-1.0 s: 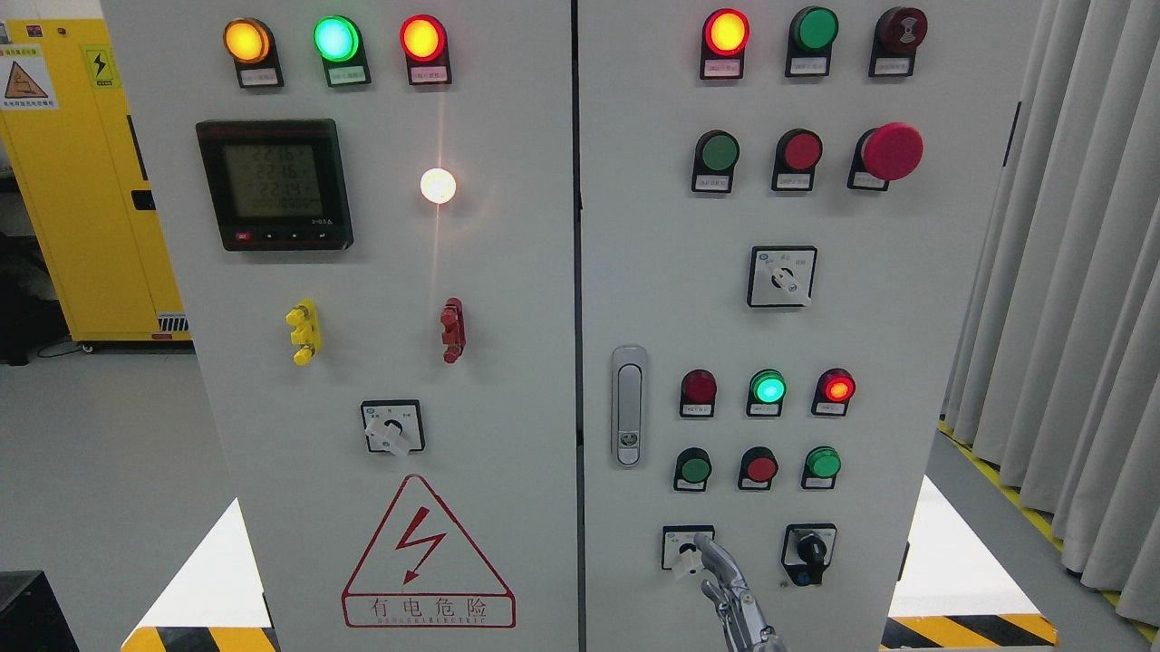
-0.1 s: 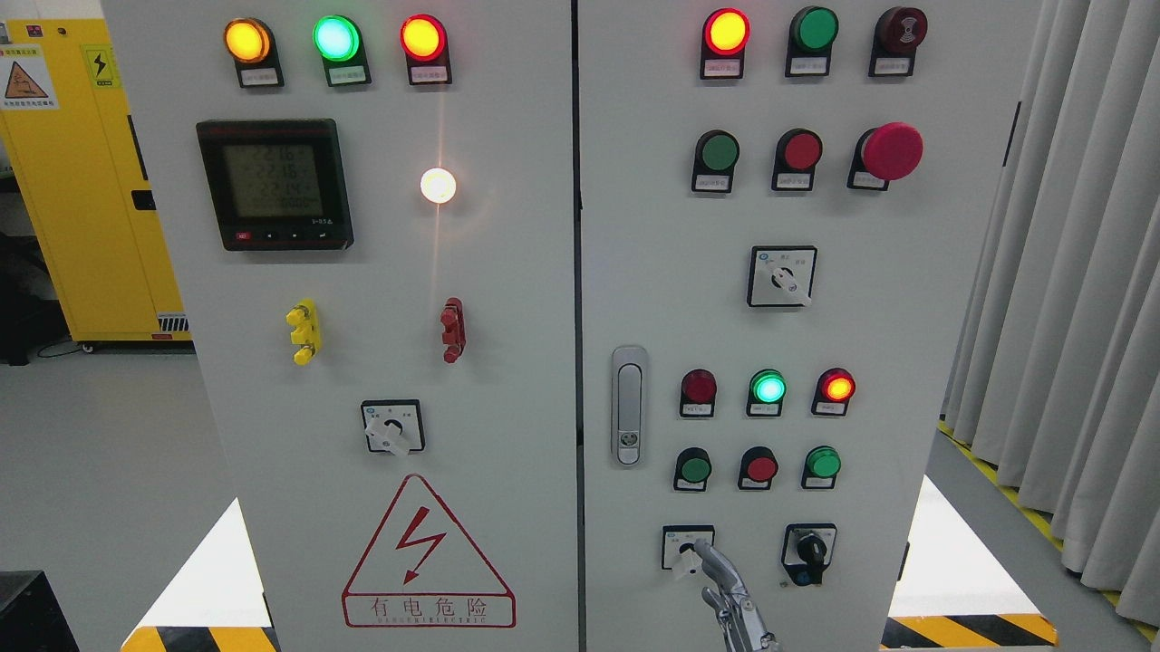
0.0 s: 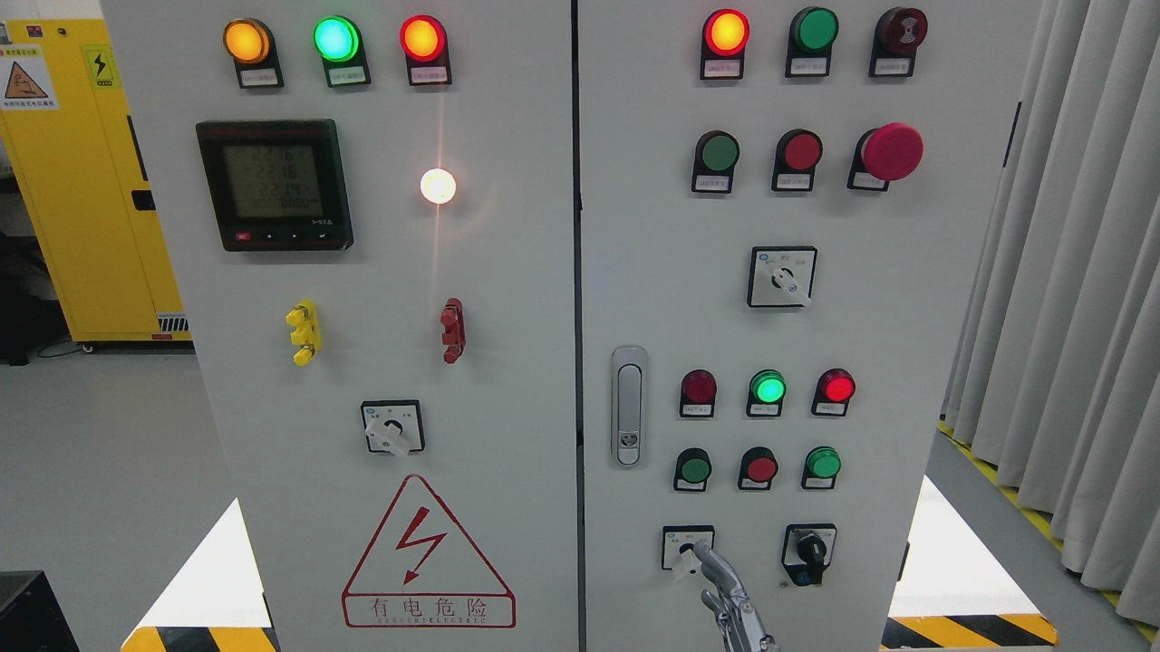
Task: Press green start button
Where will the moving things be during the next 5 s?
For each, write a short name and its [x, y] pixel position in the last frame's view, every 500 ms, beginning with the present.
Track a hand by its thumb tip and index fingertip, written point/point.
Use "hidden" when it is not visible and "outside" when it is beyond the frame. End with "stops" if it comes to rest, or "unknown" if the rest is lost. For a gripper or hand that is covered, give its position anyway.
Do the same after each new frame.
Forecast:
robot hand: [681, 650]/[698, 545] [671, 650]/[687, 552] [663, 650]/[683, 547] [670, 631]/[686, 528] [676, 609]/[688, 509] [684, 590]/[692, 493] [695, 579]/[699, 486] [705, 568]/[705, 478] [713, 559]/[710, 473] [708, 557]/[706, 472] [703, 555]/[703, 471]

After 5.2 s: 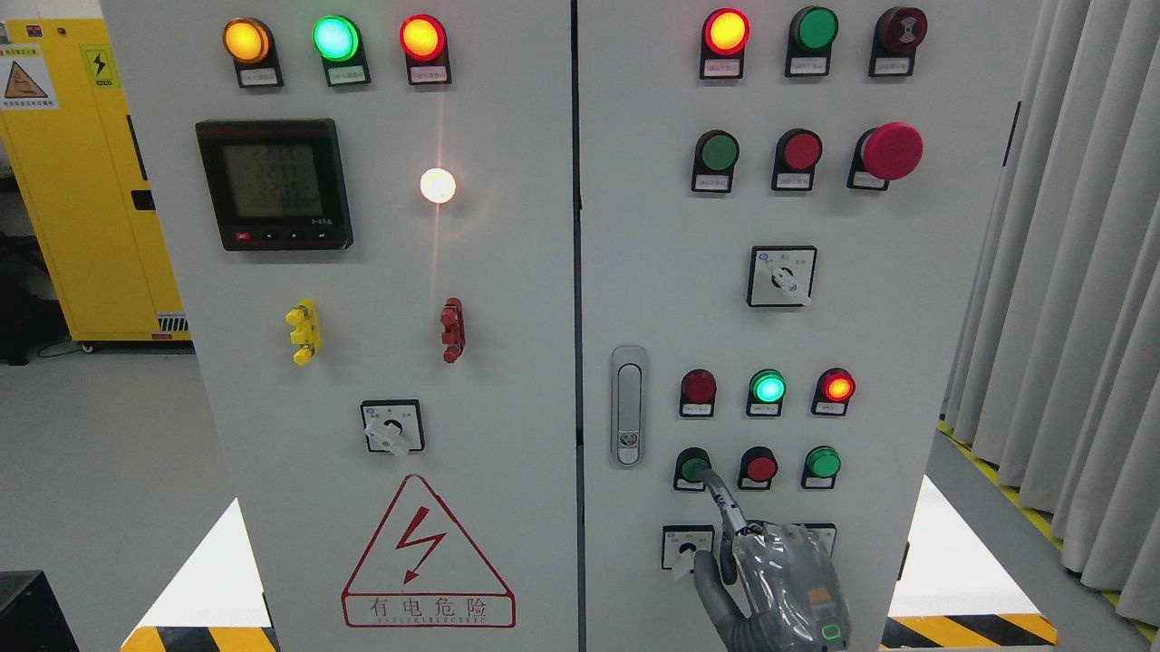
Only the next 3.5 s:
robot hand: [701, 554]/[701, 471] [695, 551]/[695, 469] [692, 549]/[693, 468] [690, 548]/[691, 468] [692, 552]/[693, 471] [697, 565]/[698, 480] [686, 582]/[701, 491] [675, 598]/[704, 501]

